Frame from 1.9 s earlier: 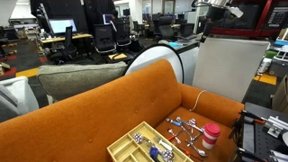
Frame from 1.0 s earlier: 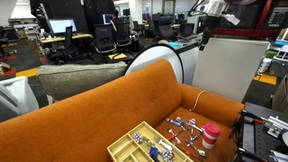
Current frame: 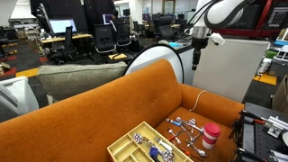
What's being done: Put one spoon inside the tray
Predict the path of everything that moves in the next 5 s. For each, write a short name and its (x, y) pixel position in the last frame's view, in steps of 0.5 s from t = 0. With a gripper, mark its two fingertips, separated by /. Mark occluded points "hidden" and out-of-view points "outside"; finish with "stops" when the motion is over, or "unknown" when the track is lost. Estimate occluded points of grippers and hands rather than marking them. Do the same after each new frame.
gripper: (194, 63)/(194, 69) (190, 76)/(190, 83) (183, 97)/(183, 104) (181, 97)/(181, 105) (181, 104)/(181, 111) (178, 114)/(177, 122) (175, 116)/(173, 124) (177, 117)/(174, 124) stops

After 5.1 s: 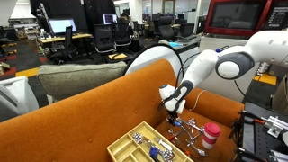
gripper: (177, 118)/(174, 125) (175, 120)/(173, 127) (176, 120)/(173, 127) (177, 120)/(174, 127) (179, 118)/(176, 125) (179, 118)/(176, 125) (181, 119)/(178, 126) (184, 122)/(181, 128) (185, 124)/(181, 130) (186, 125)/(182, 130) (186, 128)/(184, 129)

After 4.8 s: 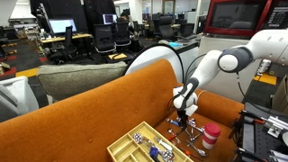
silver metal spoon: (185, 123) (183, 123) (180, 122) (170, 120) (160, 118) (155, 122) (153, 129) (150, 136) (147, 142) stops
gripper: (186, 126)/(184, 129) (185, 128)/(185, 128) (181, 125)/(181, 125) (171, 125)/(171, 125) (164, 122)/(164, 122) (155, 125)/(155, 125) (160, 135)/(160, 135) (157, 140)/(158, 141) (156, 134)/(160, 137) (162, 120)/(164, 124) (163, 120)/(165, 125)

